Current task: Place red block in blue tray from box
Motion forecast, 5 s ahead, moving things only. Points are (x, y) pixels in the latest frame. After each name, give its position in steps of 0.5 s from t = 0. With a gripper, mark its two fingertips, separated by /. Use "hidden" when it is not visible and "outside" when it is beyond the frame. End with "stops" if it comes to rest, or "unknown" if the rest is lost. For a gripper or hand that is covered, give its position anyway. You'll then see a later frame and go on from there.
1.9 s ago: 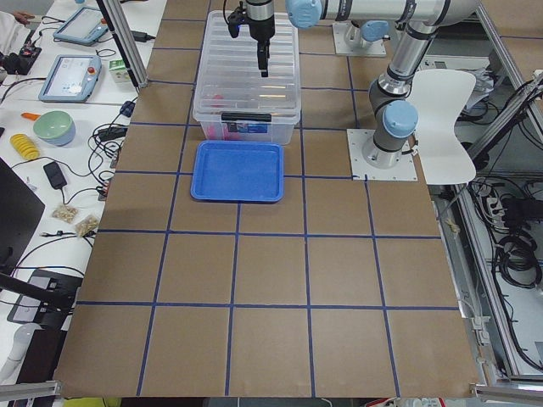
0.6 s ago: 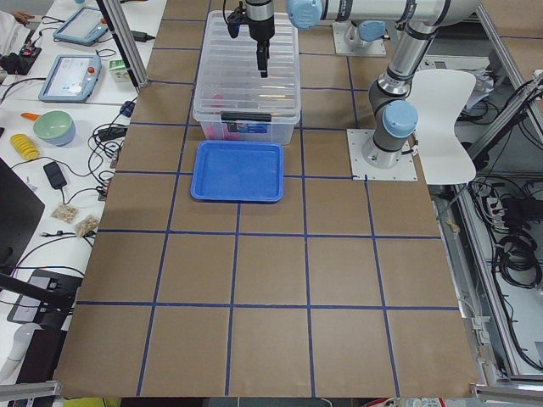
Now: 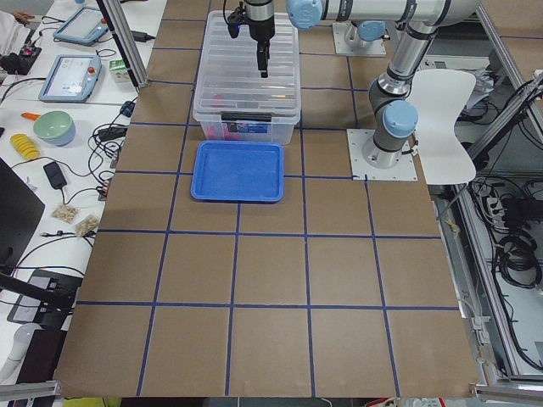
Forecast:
clear plastic box lid: (249, 61) (249, 56) (249, 52) (250, 46) (250, 40) (250, 35) (251, 31) (251, 27) stops
robot's left gripper: (265, 78)/(267, 61) (265, 78)/(267, 61) (264, 78)/(266, 61) (264, 76)/(265, 58) (264, 75)/(265, 57) (264, 76)/(266, 58) (259, 80)/(260, 62) (256, 86)/(257, 72) (253, 99)/(255, 86) (251, 110)/(253, 98) (248, 115)/(251, 103)
robot's right gripper: (250, 20)/(251, 10) (249, 17)/(250, 6) (249, 13)/(250, 3) (250, 9)/outside (251, 3)/outside outside outside outside outside outside outside

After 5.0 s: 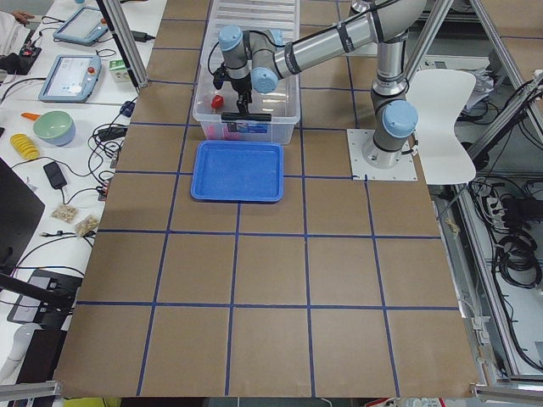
red block: hidden hidden hidden hidden hidden (235, 87) (234, 104) (232, 127) (231, 150) (233, 159) (235, 167)
robot's left gripper: (248, 116)/(251, 104) (249, 123)/(252, 111) (250, 127)/(252, 115) (249, 127)/(250, 119) (247, 121)/(248, 115) (241, 101)/(242, 95) (236, 94)/(237, 87) (237, 127)/(238, 119) (234, 156)/(236, 149) (237, 169)/(238, 161) (239, 172)/(240, 165)

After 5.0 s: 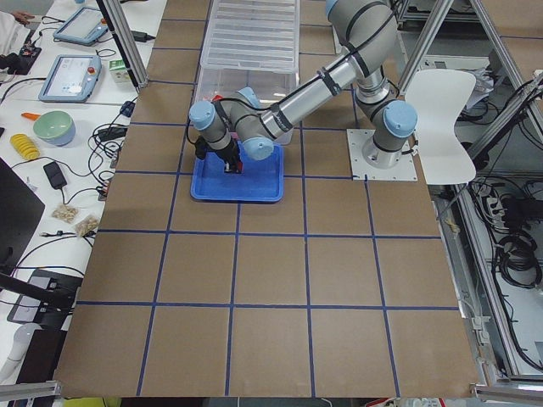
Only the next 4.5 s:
clear plastic box lid: (251, 26) (251, 35) (250, 45) (249, 54) (249, 58) (249, 62) stops
robot's left gripper: (240, 172)/(240, 165) (241, 176)/(242, 168) (240, 177)/(241, 169) (236, 180)/(239, 161) (234, 171)/(237, 151) (231, 136)/(235, 116) (242, 88)/(245, 70) (256, 72)/(258, 56) (259, 71)/(261, 55) (260, 72)/(262, 55)
robot's right gripper: outside outside (252, 2)/outside (250, 11)/(250, 0) (248, 16)/(248, 5) (244, 3)/outside outside outside outside outside

